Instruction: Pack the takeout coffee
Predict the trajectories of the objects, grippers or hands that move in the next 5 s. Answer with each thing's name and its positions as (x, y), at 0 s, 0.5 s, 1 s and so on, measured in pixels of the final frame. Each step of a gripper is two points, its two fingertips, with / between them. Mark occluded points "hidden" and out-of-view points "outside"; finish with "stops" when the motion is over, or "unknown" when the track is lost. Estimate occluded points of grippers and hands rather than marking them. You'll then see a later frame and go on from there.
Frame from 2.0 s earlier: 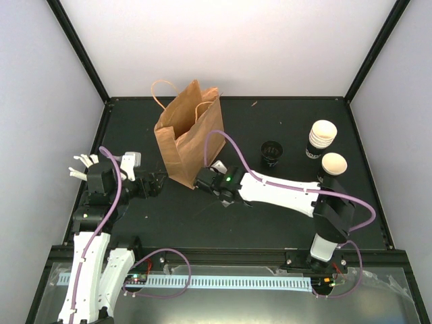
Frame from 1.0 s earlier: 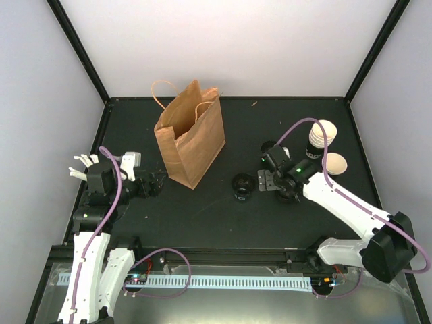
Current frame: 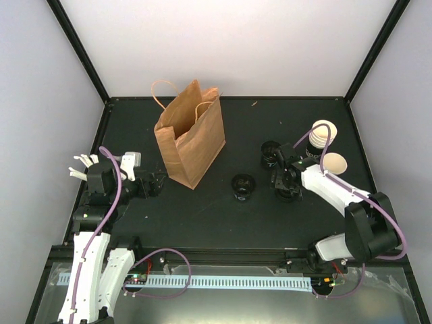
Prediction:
black cup lid: (286, 193) (286, 193) (287, 193) (287, 192) (287, 192) (287, 192) (288, 190) (290, 187) (291, 185) (288, 184) (288, 183)
left gripper: (166, 173)/(165, 180) (166, 173)/(165, 180) (166, 173)/(165, 180) (166, 173)/(165, 180) (166, 173)/(165, 180) (166, 173)/(165, 180) (166, 173)/(165, 180) (166, 173)/(165, 180) (166, 173)/(165, 180) (167, 174)/(166, 180) (186, 185)/(184, 190)
right gripper: (278, 182)/(284, 196) (279, 182)/(285, 196) (279, 182)/(286, 196) (279, 182)/(287, 196) (279, 183)/(287, 197) (279, 183)/(287, 197) (281, 180)/(286, 195) (285, 176)/(285, 193) (286, 175)/(285, 191) stops

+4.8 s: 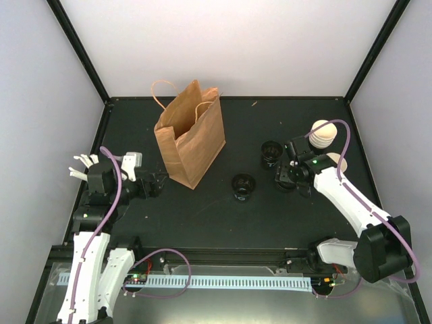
black cup lid: (286, 182) (291, 184) (295, 182) (293, 184) (292, 184) (293, 183) (295, 180) (294, 178) (287, 177) (280, 176) (243, 183)
left gripper: (168, 174)/(167, 180) (206, 197)/(204, 202) (239, 196)/(236, 201) (269, 185)/(267, 190) (277, 180)/(275, 185) (282, 177)/(280, 182) (281, 175)/(279, 180) (271, 177)/(269, 182) (254, 183)/(252, 187) (236, 188)/(235, 193) (221, 191)/(220, 196)
right gripper: (283, 172)/(279, 188) (287, 173)/(283, 189) (292, 170)/(286, 187) (291, 173)/(285, 189) (291, 173)/(285, 189) (291, 172)/(285, 188) (294, 170)/(287, 186) (292, 168)/(286, 184) (284, 167)/(280, 185) (276, 167)/(275, 186) (240, 174)/(243, 193)

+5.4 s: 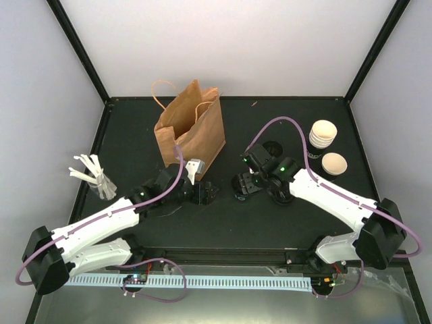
right gripper: (237, 176)/(244, 194) (236, 176)/(244, 194) (236, 176)/(243, 194) (235, 177)/(242, 195) (234, 178)/(242, 195) (235, 179)/(244, 197) (238, 182)/(246, 200) (238, 182)/(246, 200) (237, 183)/(246, 200) stops

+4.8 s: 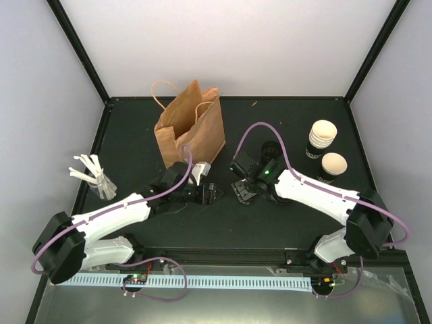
black coffee cup: (246, 192) (245, 195) (244, 198) (244, 200) stops
black cup lid: (247, 190) (246, 192) (245, 195) (245, 197) stops
left gripper: (225, 191)/(224, 194) (227, 191)/(226, 195) (229, 191)/(228, 196) (231, 190)/(230, 195) (232, 187)/(232, 193) stops
right gripper: (236, 184)/(245, 201) (234, 187)/(244, 204) (234, 190)/(244, 206) (234, 193)/(244, 208) stops

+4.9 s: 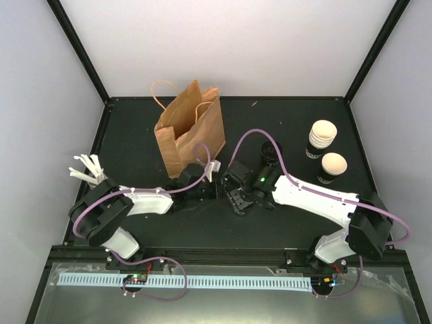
black coffee cup: (242, 201) (242, 201) (242, 201) (242, 201) (242, 201) (242, 201) (242, 201) (242, 201) (243, 202) (246, 204) (247, 223)
black cup lid: (244, 198) (244, 198) (244, 198) (244, 198) (244, 198) (244, 198) (244, 198) (244, 198) (245, 200) (247, 205) (247, 230)
left gripper: (233, 187)/(233, 192) (232, 187)/(232, 192) (233, 187)/(233, 192) (229, 192)/(228, 196) (225, 193)/(224, 197) (221, 193)/(221, 197) (217, 192)/(217, 196) stops
right gripper: (231, 194)/(242, 209) (231, 193)/(242, 209) (231, 194)/(242, 209) (231, 194)/(242, 210) (231, 194)/(242, 210) (231, 194)/(242, 210) (231, 194)/(242, 210) (231, 194)/(242, 210) (229, 198)/(241, 214) (227, 202)/(239, 219) (227, 200)/(239, 217)

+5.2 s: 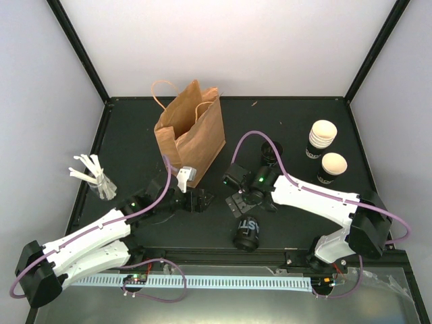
black coffee cup: (247, 234) (242, 232) (237, 231) (233, 228) (229, 227) (229, 225) (231, 224) (233, 225) (234, 225) (234, 221) (233, 217)
black cup lid: (246, 243) (240, 240) (235, 238) (231, 236) (226, 234) (227, 232) (230, 231) (232, 232) (234, 231) (233, 225) (233, 218)
left gripper: (215, 195)/(215, 199) (221, 209)/(218, 215) (227, 224)/(222, 231) (231, 227)/(223, 241) (232, 226)/(221, 242) (234, 225)/(223, 240) (234, 225)/(224, 239) (235, 226)/(225, 239) (234, 224)/(225, 237) (236, 221)/(231, 229) (238, 217)/(235, 222)
right gripper: (227, 199)/(238, 217) (229, 205)/(241, 222) (232, 209)/(243, 227) (233, 211)/(244, 228) (232, 210)/(240, 226) (229, 206)/(238, 223) (228, 206)/(238, 223) (228, 206)/(238, 223) (230, 205)/(240, 221) (237, 198)/(246, 215) (243, 193)/(251, 210)

